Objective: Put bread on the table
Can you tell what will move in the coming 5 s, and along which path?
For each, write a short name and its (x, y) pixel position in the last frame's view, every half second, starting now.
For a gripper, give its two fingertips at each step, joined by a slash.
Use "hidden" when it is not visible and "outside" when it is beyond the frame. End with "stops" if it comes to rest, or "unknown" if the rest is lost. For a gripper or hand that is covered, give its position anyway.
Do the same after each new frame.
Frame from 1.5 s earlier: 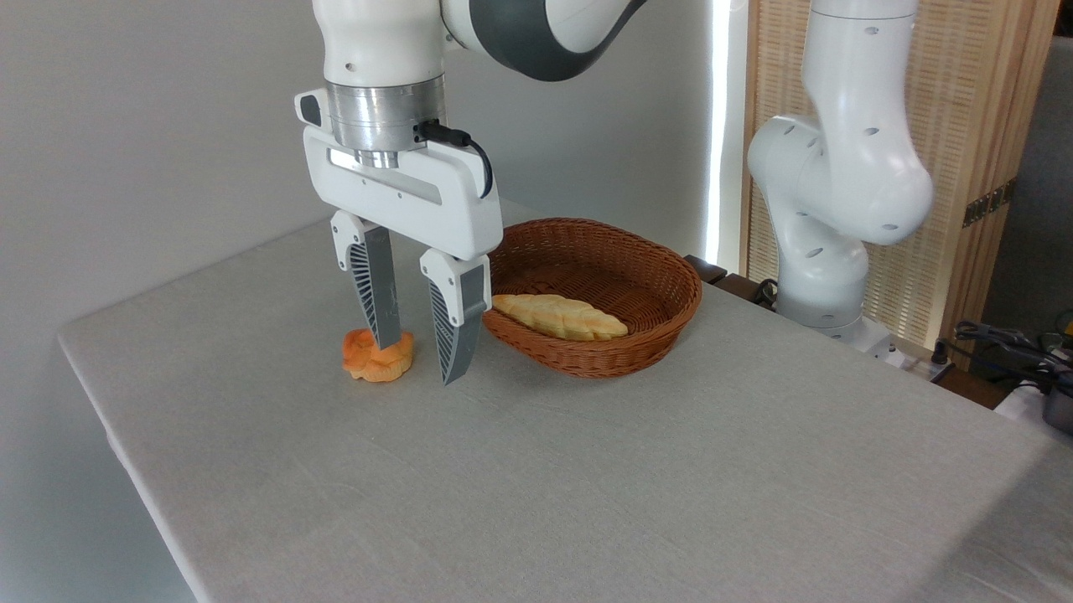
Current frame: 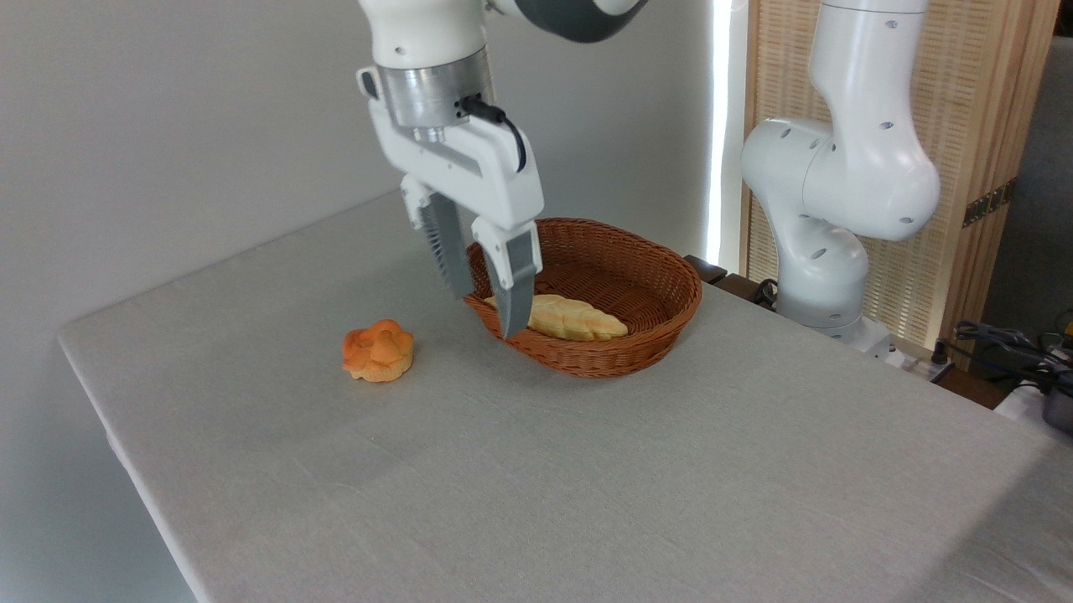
robot gripper: (461, 300)/(508, 340) (492, 283)/(518, 324) (522, 266)/(529, 308) (538, 267)/(533, 308) (542, 280)/(533, 319) (546, 288)/(534, 325) (547, 288)/(534, 324) (548, 291)/(531, 325) (548, 296)/(531, 325) (550, 299)/(536, 322) (552, 302)/(542, 318)

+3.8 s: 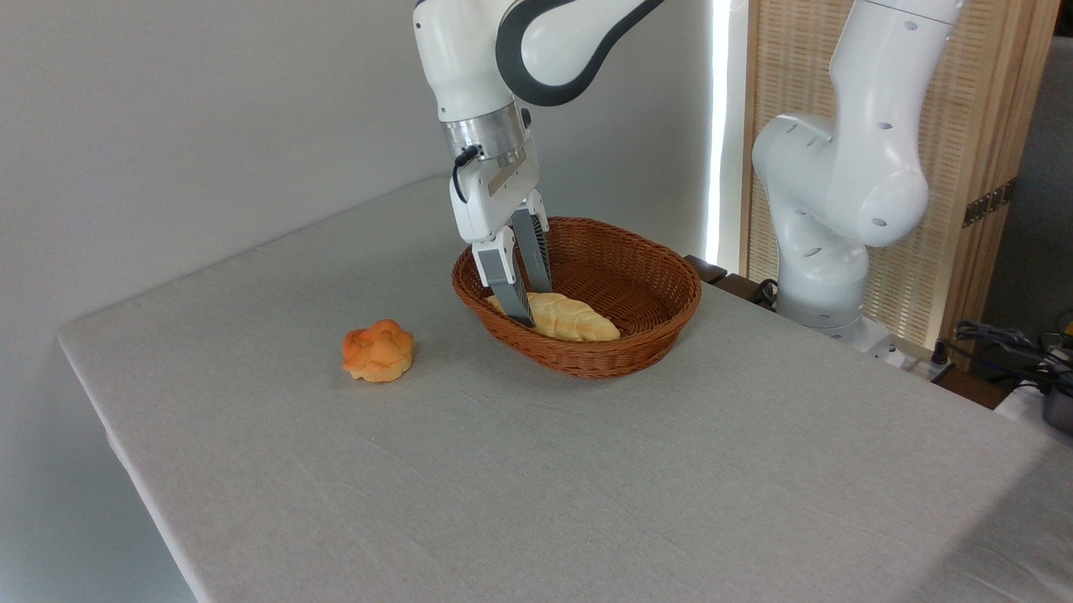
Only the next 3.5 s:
long pale bread: (555, 317) (558, 316) (561, 315) (564, 310) (560, 284) (519, 275) (466, 335) (447, 366)
robot gripper: (547, 295)/(528, 327) (549, 298)/(534, 323) (551, 301)/(540, 319) (554, 298)/(546, 311) (548, 270)/(541, 282) (508, 257)/(501, 269) (453, 310)/(447, 327) (438, 317)/(426, 352)

